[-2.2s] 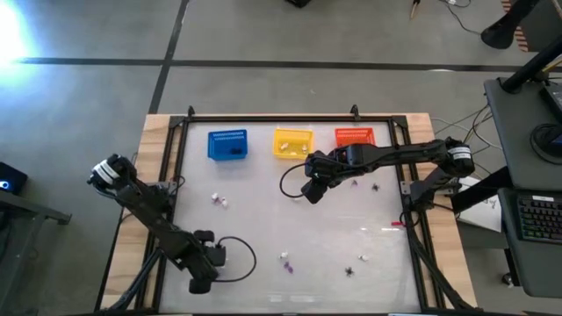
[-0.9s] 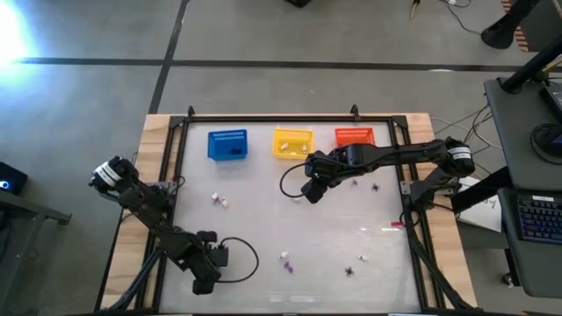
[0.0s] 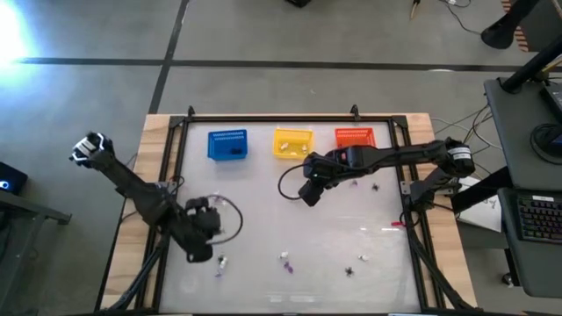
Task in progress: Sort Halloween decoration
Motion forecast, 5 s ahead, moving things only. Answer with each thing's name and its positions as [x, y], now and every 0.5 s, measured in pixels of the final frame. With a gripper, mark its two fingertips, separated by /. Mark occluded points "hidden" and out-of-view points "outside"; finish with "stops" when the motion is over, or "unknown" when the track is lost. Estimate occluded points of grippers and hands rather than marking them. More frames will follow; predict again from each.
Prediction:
purple toy spider: [223, 232] [236, 201] [249, 174] [251, 168] [250, 168] [250, 168] [250, 168] [250, 168] [250, 168] [251, 167] hidden
robot's left gripper: [220, 233]/[220, 233] [232, 203]/[232, 203] [247, 176]/[247, 176] [250, 169]/[250, 169] stops
robot's right gripper: [308, 188]/[313, 183] [285, 179]/[290, 175] [263, 171]/[267, 169] [253, 170]/[257, 169] [250, 165]/[254, 164] stops

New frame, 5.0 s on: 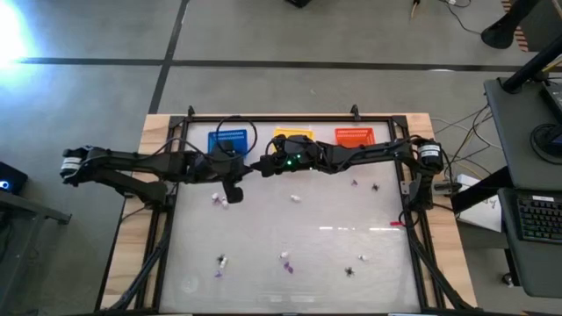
robot's left gripper: [252, 170]/[252, 170] [253, 170]/[253, 170] [254, 168]/[254, 168] [254, 168]/[254, 168] [251, 165]/[252, 168] [247, 160]/[248, 165] [239, 158]/[240, 163] [232, 151]/[233, 156] [226, 146]/[228, 151] stops
robot's right gripper: [251, 165]/[253, 165] [252, 167]/[255, 167] [253, 167]/[254, 166] [253, 167]/[254, 166] [250, 164]/[251, 164] [262, 168]/[263, 168] [304, 155]/[305, 154] [336, 142]/[337, 141] [350, 140]/[351, 139] [350, 141]/[355, 136] [354, 149]/[359, 144]

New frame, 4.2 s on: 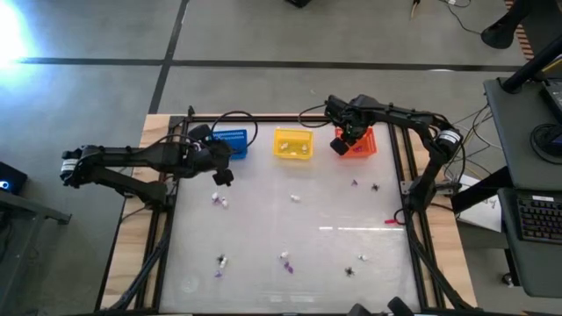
robot's right gripper: [350, 141]/[353, 139] [352, 144]/[357, 139] [352, 152]/[358, 147] [342, 171]/[349, 167] [317, 210]/[323, 206] [297, 247]/[302, 241] [295, 270]/[299, 264] [291, 273]/[295, 266] stops

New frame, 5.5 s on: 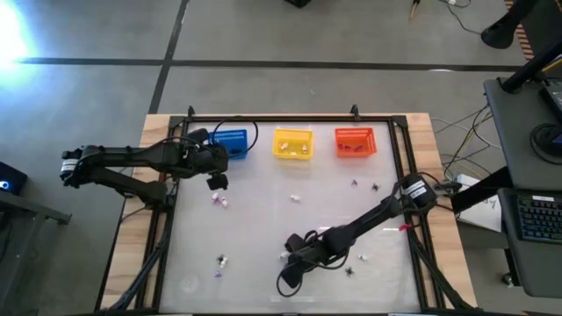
robot's left gripper: [220, 152]/[222, 156] [220, 152]/[222, 156] [220, 152]/[222, 157] [221, 156]/[222, 161] [218, 157]/[219, 162] [218, 157]/[219, 162] [218, 161]/[219, 165] [216, 164]/[217, 169] [214, 194]/[217, 200] [212, 211]/[216, 216] [217, 242]/[219, 248]
robot's right gripper: [288, 271]/[293, 265] [289, 272]/[291, 269] [292, 270]/[292, 270] [322, 230]/[322, 230] [347, 183]/[347, 183] [362, 152]/[362, 152] [357, 134]/[358, 134] [354, 134]/[359, 132] [353, 133]/[358, 131] [354, 134]/[359, 131] [354, 140]/[358, 137]

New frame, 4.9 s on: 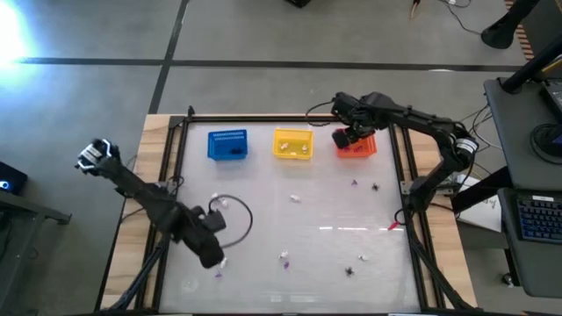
white toy ghost: [223, 262] hidden hidden hidden hidden hidden [227, 258] [227, 257] hidden hidden [238, 254]
robot's left gripper: [215, 238]/[218, 244] [220, 257]/[224, 262] [222, 262]/[226, 267] [222, 265]/[224, 268] [224, 269]/[224, 269] [227, 262]/[227, 262] [225, 259]/[226, 261] [223, 256]/[225, 261] [221, 256]/[223, 260] [222, 260]/[222, 260] [234, 257]/[234, 257]
robot's right gripper: [354, 138]/[359, 136] [350, 151]/[355, 148] [346, 158]/[351, 155] stops

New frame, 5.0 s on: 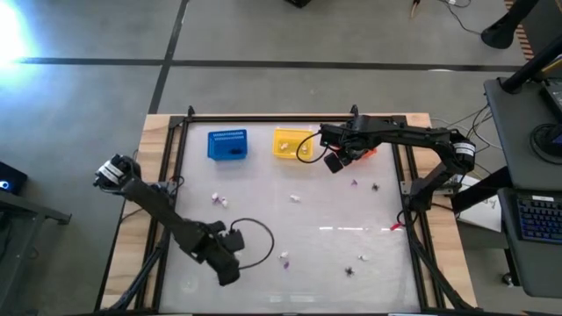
white toy ghost: [238, 254] hidden hidden [278, 142] hidden hidden [283, 147] stops
robot's left gripper: [234, 257]/[234, 257] [253, 215]/[253, 215] [262, 168]/[262, 168] [269, 147]/[269, 147] [283, 138]/[284, 139] [280, 140]/[282, 144] [259, 151]/[260, 156] [243, 164]/[244, 169] [225, 170]/[226, 176] stops
robot's right gripper: [346, 158]/[351, 155] [347, 156]/[352, 153] [347, 156]/[351, 153] [344, 155]/[347, 152] [341, 154]/[344, 151] [342, 154]/[345, 151] [338, 162]/[341, 159] [321, 179]/[323, 175] [339, 217]/[341, 214] [365, 250]/[365, 245] [362, 263]/[362, 258]

